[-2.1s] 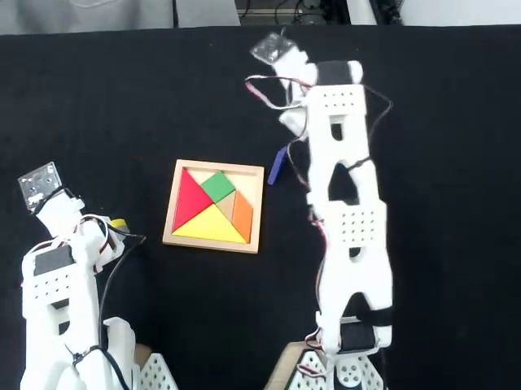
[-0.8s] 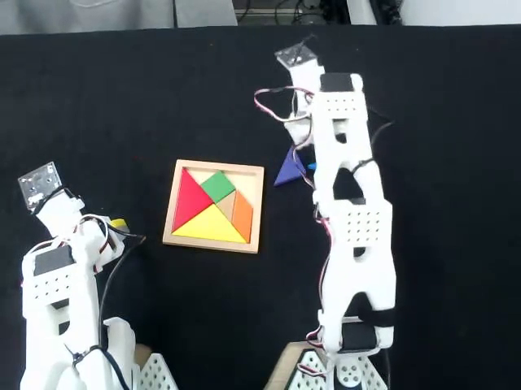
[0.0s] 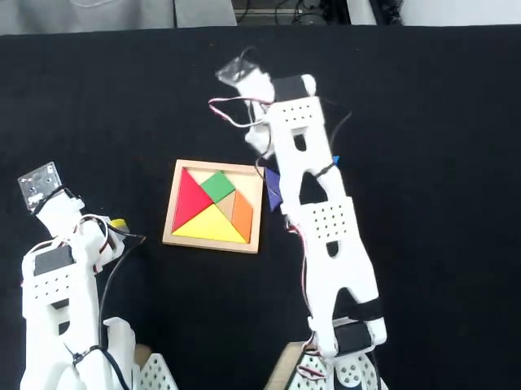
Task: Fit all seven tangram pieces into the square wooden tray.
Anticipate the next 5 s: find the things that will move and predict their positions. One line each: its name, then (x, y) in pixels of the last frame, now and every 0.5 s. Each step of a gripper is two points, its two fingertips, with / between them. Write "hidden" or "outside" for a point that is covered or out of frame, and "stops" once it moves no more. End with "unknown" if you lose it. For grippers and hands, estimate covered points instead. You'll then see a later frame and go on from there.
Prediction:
purple triangle piece: (277, 188) (277, 188) (277, 189) (277, 190) (275, 191) (275, 190) (266, 178) (252, 172) (246, 182) stops
right gripper: (271, 166)/(287, 159) (277, 176)/(297, 169) (277, 187)/(299, 180) (269, 192)/(292, 185) (266, 188)/(286, 182) (267, 187)/(283, 182) (258, 179)/(273, 172) (245, 176)/(258, 168) (238, 183)/(252, 175) (238, 184)/(255, 176) (250, 178)/(267, 171)

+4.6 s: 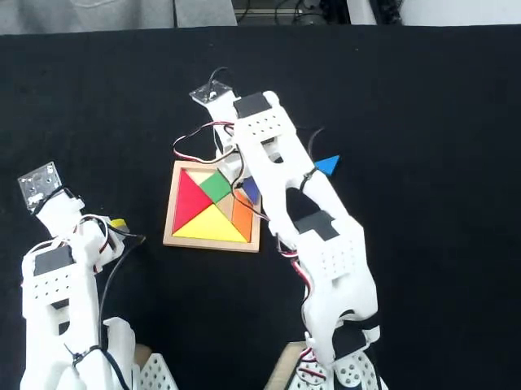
left gripper: (119, 223)/(104, 230) (119, 223)/(104, 230) (119, 223)/(104, 230) (119, 223)/(104, 230) (119, 223)/(104, 230) (177, 231)/(156, 227) (214, 226)/(191, 215) (220, 201)/(200, 187) (225, 176)/(208, 160) (255, 175)/(231, 164) (284, 174)/(253, 168)
right gripper: (238, 184)/(256, 175) (253, 176)/(270, 169) (258, 170)/(274, 165) (263, 161)/(280, 155) (308, 157)/(325, 154) (333, 173)/(353, 174) (346, 179)/(368, 182) (341, 172)/(360, 174) (335, 164)/(353, 167) (345, 162)/(362, 165) (354, 159)/(371, 163)

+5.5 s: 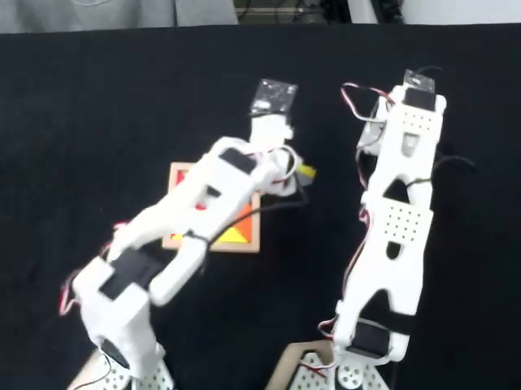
left gripper: (313, 173)/(276, 171) (314, 170)/(278, 171) (309, 167)/(276, 170) (309, 166)/(277, 169) (306, 164)/(278, 168) (306, 165)/(279, 169) (304, 167)/(279, 170) (301, 167)/(279, 169) (297, 164)/(278, 165) (290, 151)/(274, 149) (240, 171)/(227, 158)

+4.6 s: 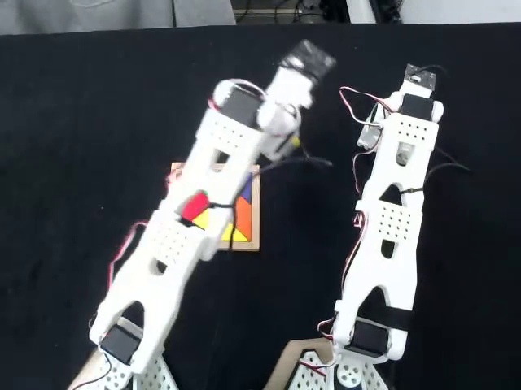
small blue triangle piece: hidden hidden (189, 163) hidden (199, 179) stops
left gripper: (289, 148)/(273, 146) (227, 176)/(215, 161) (194, 178)/(190, 161) (197, 184)/(194, 169) (200, 185)/(196, 170) (203, 181)/(196, 166) (202, 176)/(195, 162) (154, 153)/(145, 145) (95, 125)/(82, 124) (45, 118)/(30, 123) (8, 118)/(5, 135)
right gripper: (365, 154)/(380, 159) (365, 154)/(380, 159) (365, 154)/(380, 159) (365, 154)/(380, 159) (365, 154)/(380, 159) (365, 154)/(380, 159) (365, 154)/(380, 159) (368, 149)/(383, 154) (372, 142)/(387, 147) (405, 106)/(421, 112) (397, 34)/(423, 29)

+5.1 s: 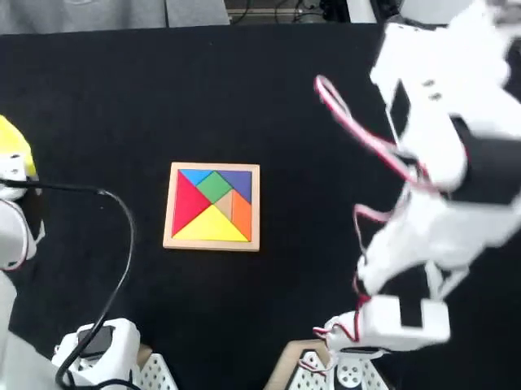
left gripper: (1, 117)/(0, 136) (0, 179)/(0, 199) outside outside outside (20, 305)/(9, 319) (77, 273)/(56, 280) (133, 241)/(102, 240) (164, 252)/(123, 249) (144, 259)/(126, 258) (140, 261)/(126, 259)
right gripper: (391, 20)/(419, 12) (476, 122)/(509, 73) outside outside outside (405, 345)/(424, 350) (373, 284)/(390, 286) (340, 222)/(355, 222) (299, 237)/(315, 234) (306, 259)/(320, 256) (305, 263)/(320, 260)

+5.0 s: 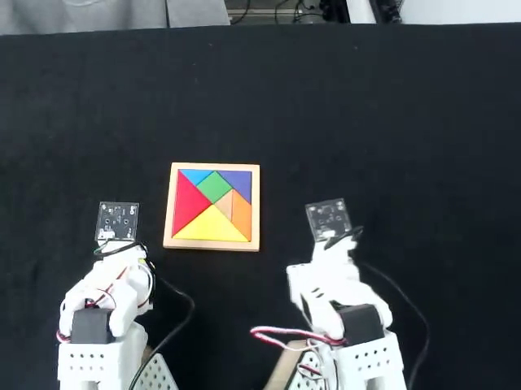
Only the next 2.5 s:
left gripper: (140, 261)/(126, 259) (130, 259)/(118, 259) stops
right gripper: (305, 263)/(320, 260) (320, 260)/(334, 258) stops

